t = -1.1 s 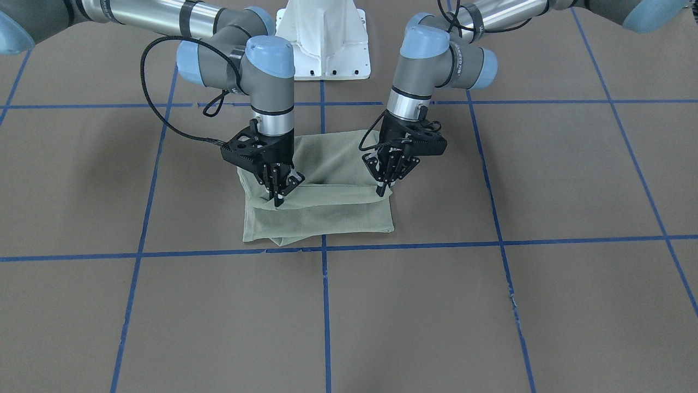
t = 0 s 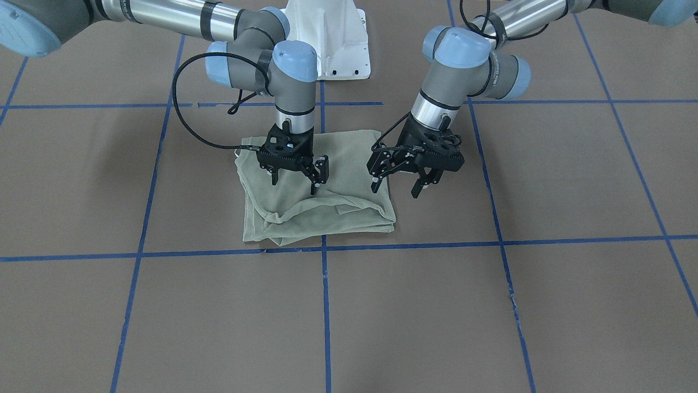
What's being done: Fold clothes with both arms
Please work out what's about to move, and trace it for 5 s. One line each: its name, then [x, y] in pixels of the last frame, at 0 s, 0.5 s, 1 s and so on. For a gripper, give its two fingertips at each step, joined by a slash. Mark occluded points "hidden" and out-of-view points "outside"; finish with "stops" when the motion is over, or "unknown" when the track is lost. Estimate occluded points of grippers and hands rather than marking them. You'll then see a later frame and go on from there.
robot's left gripper: [411, 197]/[373, 192] [413, 198]/[375, 193] [413, 199]/[376, 194] [403, 198]/[367, 194] [389, 209]/[353, 206] [416, 238]/[378, 239] [448, 255]/[407, 254] [540, 231]/[490, 222] outside/[669, 187] outside outside
robot's right gripper: [312, 193]/[277, 184] [280, 236]/[243, 224] [242, 269]/[201, 255] [261, 259]/[219, 250] [262, 258]/[220, 249] [259, 258]/[218, 249] [253, 253]/[211, 247] [170, 234]/[119, 235] outside outside outside

